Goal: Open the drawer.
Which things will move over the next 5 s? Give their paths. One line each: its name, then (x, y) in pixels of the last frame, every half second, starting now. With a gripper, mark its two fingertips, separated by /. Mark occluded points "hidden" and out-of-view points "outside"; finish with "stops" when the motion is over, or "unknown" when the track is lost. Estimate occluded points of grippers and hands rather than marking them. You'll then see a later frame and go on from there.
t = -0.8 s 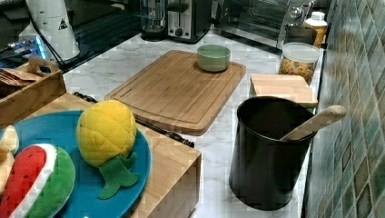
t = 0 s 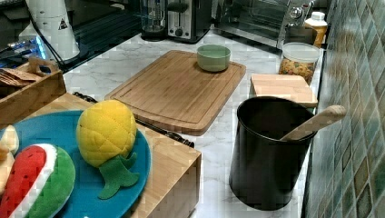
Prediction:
black robot gripper: outside outside (160, 65)/(190, 58) (137, 66)/(173, 60) (127, 75)/(163, 70) (118, 86)/(155, 81) (117, 101)/(156, 93) (117, 111)/(155, 106) (117, 121)/(153, 118) (118, 129)/(153, 128) (119, 130)/(154, 129)

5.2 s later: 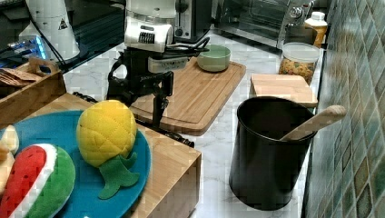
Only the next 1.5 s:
wooden drawer with black handle: (96, 161) (115, 144) (133, 128) (152, 111)
black robot gripper: (119, 130)/(155, 129) (138, 115)/(171, 115) (156, 99)/(186, 100) (175, 84)/(201, 86)

